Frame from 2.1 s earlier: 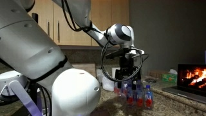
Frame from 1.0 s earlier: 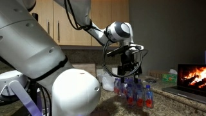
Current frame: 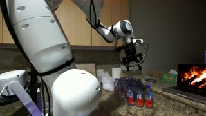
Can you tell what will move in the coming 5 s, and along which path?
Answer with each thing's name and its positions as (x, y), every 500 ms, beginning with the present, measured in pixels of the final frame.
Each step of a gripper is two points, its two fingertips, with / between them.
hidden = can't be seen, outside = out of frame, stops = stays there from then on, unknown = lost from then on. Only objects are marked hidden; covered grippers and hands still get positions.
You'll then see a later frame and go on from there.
gripper: (140, 70)/(129, 71) (150, 67)/(138, 68) (154, 76)/(142, 75) (151, 85)/(140, 82) (150, 90)/(138, 87) (154, 87)/(143, 84) (154, 86)/(143, 84) (151, 88)/(146, 87) (150, 88)/(147, 87) (151, 86)/(150, 85) (153, 85)/(148, 84)

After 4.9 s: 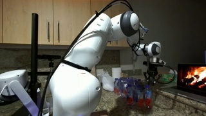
Fiji water bottle with blue cap: (147, 97) (147, 97) (147, 97) (147, 96) (146, 96) (154, 98) (183, 102) (193, 107) (196, 110) (196, 107) (199, 107)
gripper: (153, 86)/(149, 85) (152, 83)/(143, 81) (152, 84)/(141, 82) (149, 87)/(142, 85) (147, 87)/(143, 86) (154, 87)/(150, 86) (178, 83)/(170, 82) outside/(203, 90) (197, 97)/(188, 94) (197, 95)/(189, 91) (203, 94)/(196, 91)

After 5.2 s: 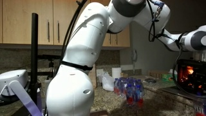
Fiji water bottle with blue cap: (201, 108) (200, 110) (203, 110) (204, 111) (205, 112) hidden hidden hidden hidden hidden hidden
gripper: (203, 96)/(196, 93) (204, 98)/(196, 95) outside/(199, 96) outside/(201, 97) outside/(203, 98) outside outside outside/(202, 99) outside/(198, 88) (185, 72)/(167, 72) (158, 73)/(145, 73)

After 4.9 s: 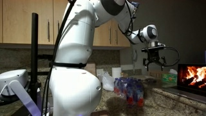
Fiji water bottle with blue cap: (139, 97) (139, 97) (139, 97) (139, 97) (139, 97) (139, 97) (139, 97) (139, 97) (139, 97) (139, 96) (143, 94)
gripper: (162, 71)/(149, 71) (151, 77)/(140, 76) (142, 79)/(133, 79) (143, 81)/(134, 80) (145, 83)/(137, 82) (143, 84)/(136, 83) (142, 86)/(135, 84) (142, 87)/(135, 86) (141, 88)/(137, 87) (141, 88)/(137, 87) (143, 86)/(139, 85)

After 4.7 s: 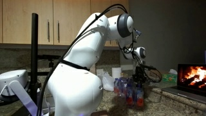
Fiji water bottle with blue cap: (139, 96) (146, 92) (155, 93) (164, 96) (171, 96) (172, 97) (182, 102) (190, 106) (191, 107) (191, 107) (189, 106)
gripper: (141, 88)/(137, 87) (147, 83)/(142, 82) (158, 81)/(152, 80) (167, 85)/(160, 83) (173, 84)/(166, 82) (173, 85)/(166, 83) (187, 90)/(179, 88) (193, 95)/(184, 93) (195, 96)/(186, 94) (194, 97)/(185, 94) (192, 97)/(184, 94)

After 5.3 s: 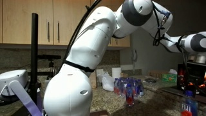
Fiji water bottle with blue cap: (190, 106) (193, 107) (194, 108) (194, 108) (195, 109) (195, 110) stops
gripper: (193, 97)/(185, 94) (197, 98)/(188, 95) (198, 98)/(189, 95) (198, 99)/(189, 96) (198, 100)/(189, 97) (199, 101)/(190, 98) (200, 101)/(190, 98) (200, 101)/(191, 98) (204, 102)/(187, 96) outside/(185, 94) outside/(185, 81)

